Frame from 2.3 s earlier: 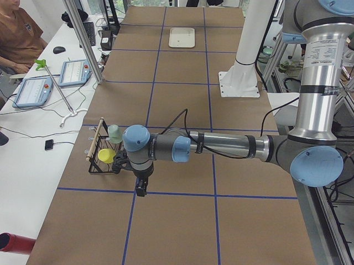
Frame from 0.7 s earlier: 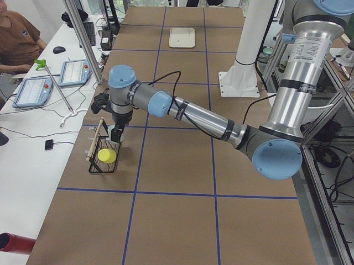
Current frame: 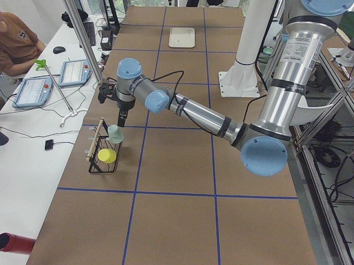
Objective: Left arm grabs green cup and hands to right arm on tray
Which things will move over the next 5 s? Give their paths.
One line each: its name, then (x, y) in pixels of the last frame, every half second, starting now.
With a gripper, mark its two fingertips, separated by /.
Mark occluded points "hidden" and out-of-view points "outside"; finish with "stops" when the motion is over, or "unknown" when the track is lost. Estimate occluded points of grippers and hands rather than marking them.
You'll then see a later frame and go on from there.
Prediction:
pale green cup: (115, 134) (115, 134) (115, 134) (115, 134) (115, 134) (115, 132) (114, 131) (114, 129) (114, 126) (114, 121) (115, 105)
robot's left gripper: (122, 125)/(125, 110) (123, 126)/(124, 113) (120, 132)/(120, 119) (116, 135)/(116, 123) (113, 137)/(114, 124) (114, 137)/(114, 125) (114, 136)/(115, 125) (114, 133)/(115, 124) (113, 130)/(115, 121) (112, 124)/(113, 114) (110, 110)/(111, 100)

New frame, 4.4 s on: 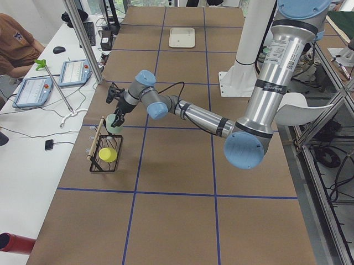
pale green cup: (113, 124) (115, 108) (116, 92) (128, 76) (140, 63) (153, 51) (159, 45) hidden hidden hidden hidden
robot's left gripper: (113, 126)/(114, 117) (110, 113)/(111, 103) (115, 97)/(113, 87) (131, 78)/(126, 68) (149, 64)/(144, 55) (159, 54)/(153, 45) (166, 46)/(159, 37) (174, 38)/(167, 30) (178, 32)/(170, 25) stops
robot's right gripper: (170, 5)/(169, 1) (167, 5)/(166, 1) (158, 13)/(158, 9) (152, 18)/(154, 18) (155, 18)/(157, 21) (160, 14)/(161, 21) (171, 15)/(171, 27) (175, 9)/(175, 24) (176, 6)/(177, 21) (179, 9)/(180, 24) (179, 9)/(180, 24)

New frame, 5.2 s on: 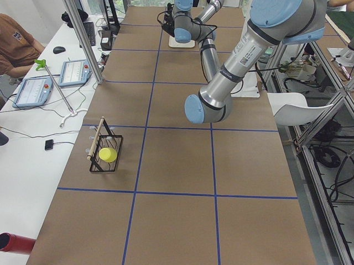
robot's right gripper: (178, 8)/(179, 24) (178, 8)/(178, 24) (178, 8)/(178, 24) (178, 8)/(179, 24) (178, 9)/(178, 24) (177, 11)/(178, 23) (178, 13)/(178, 22) (178, 15)/(178, 21) stops

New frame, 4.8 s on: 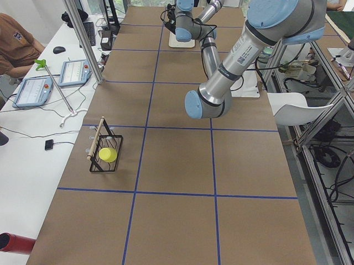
pale green cup: hidden hidden (152, 27) (149, 27) (144, 26) (150, 24) (157, 22) (167, 24) (175, 28) (178, 31) (179, 33)
robot's left gripper: (182, 29)/(173, 21) (183, 30)/(172, 20) (182, 30)/(171, 20) (179, 33)/(170, 22) (168, 45)/(161, 31) (155, 54)/(152, 41) (146, 70)/(147, 58) (141, 80)/(144, 69) (137, 92)/(142, 82) (137, 98)/(142, 88) (137, 100)/(142, 89)
robot's right gripper: (178, 18)/(178, 18) (177, 18)/(177, 19) (162, 20)/(162, 20) (148, 25)/(148, 25) (145, 24)/(145, 24) (150, 26)/(150, 26) (157, 25)/(157, 24) (168, 23)/(168, 23) (176, 29)/(176, 29) (179, 32)/(179, 32) (180, 34)/(180, 34)

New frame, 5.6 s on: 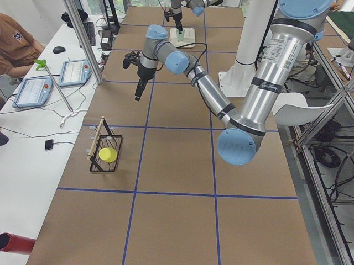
robot's left gripper: (137, 100)/(142, 90) (138, 105)/(145, 95) (142, 124)/(150, 113) (146, 152)/(152, 136) (146, 191)/(153, 171) (147, 200)/(152, 179) stops
robot's right gripper: (180, 32)/(177, 27) (174, 16)/(171, 10) (171, 8)/(169, 4) (170, 6)/(169, 2) (171, 4)/(170, 0) (175, 5)/(174, 1) stops

